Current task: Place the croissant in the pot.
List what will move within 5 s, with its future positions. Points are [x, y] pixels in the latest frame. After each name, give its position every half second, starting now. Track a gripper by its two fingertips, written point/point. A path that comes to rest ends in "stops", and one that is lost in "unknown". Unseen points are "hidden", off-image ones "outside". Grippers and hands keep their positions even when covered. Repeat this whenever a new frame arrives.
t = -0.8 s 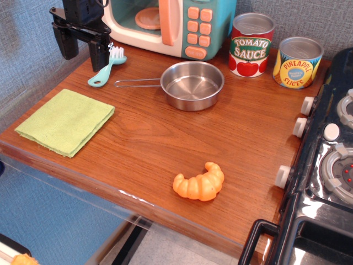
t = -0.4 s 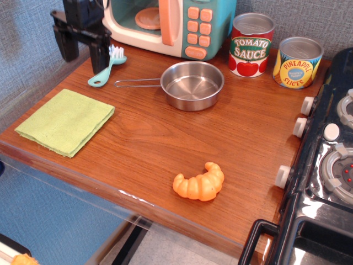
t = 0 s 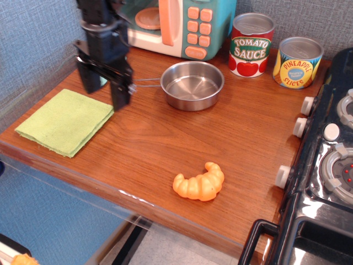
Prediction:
orange toy croissant: [200, 183] [200, 183] [200, 183] [200, 183] [199, 184] [199, 180] [200, 160] [201, 122] [201, 84] [189, 79] [187, 80]
steel pot with wire handle: [190, 86] [190, 86] [190, 86] [190, 86] [190, 86] [190, 86] [190, 86] [189, 86] [188, 86] [182, 76] [180, 76]
black robot gripper: [92, 91]/[121, 108] [121, 135]/[147, 165] [157, 159]/[180, 192] [179, 170]/[203, 205] [185, 175]/[211, 208] [191, 174]/[215, 201] [195, 155]/[217, 177] [196, 117]/[218, 136] [197, 79]/[218, 95] [186, 70]/[209, 83] [180, 61]/[207, 77]

